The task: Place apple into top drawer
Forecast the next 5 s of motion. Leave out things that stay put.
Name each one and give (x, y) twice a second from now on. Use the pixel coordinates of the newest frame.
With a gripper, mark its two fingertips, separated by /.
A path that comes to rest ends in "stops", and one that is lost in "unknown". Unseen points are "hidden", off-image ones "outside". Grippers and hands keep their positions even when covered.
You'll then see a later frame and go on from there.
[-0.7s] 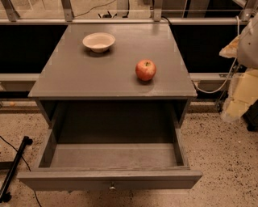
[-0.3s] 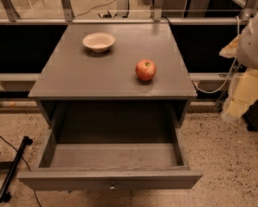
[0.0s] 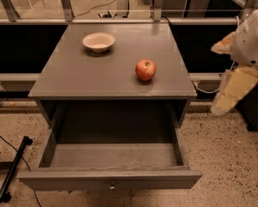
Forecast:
red apple: (146, 70) (146, 70) (146, 70) (146, 70) (146, 70) (143, 71) (141, 69) (140, 66) (138, 63) (140, 75) (141, 92)
robot gripper: (215, 112)/(212, 49) (185, 96)/(184, 45) (167, 85)/(170, 43) (155, 80)/(161, 44) (146, 84)/(150, 53) (139, 82)/(142, 60) (136, 80)/(138, 60) (134, 78)/(136, 56) (133, 76)/(133, 53) (136, 89)/(135, 64) (136, 108)/(134, 82)

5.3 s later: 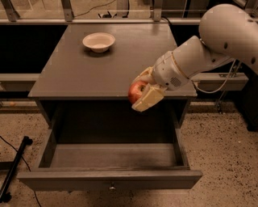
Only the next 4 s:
red apple: (140, 93) (141, 113) (141, 129) (142, 131) (142, 139) (142, 140) (141, 140) (138, 141) (137, 141)
robot gripper: (135, 108)/(133, 82) (137, 128)/(133, 103) (139, 142)/(133, 118) (138, 145)/(134, 121) (137, 152)/(135, 128) (137, 152)/(136, 129) (135, 152)/(135, 130) (132, 152)/(134, 129) (135, 161)/(134, 118)

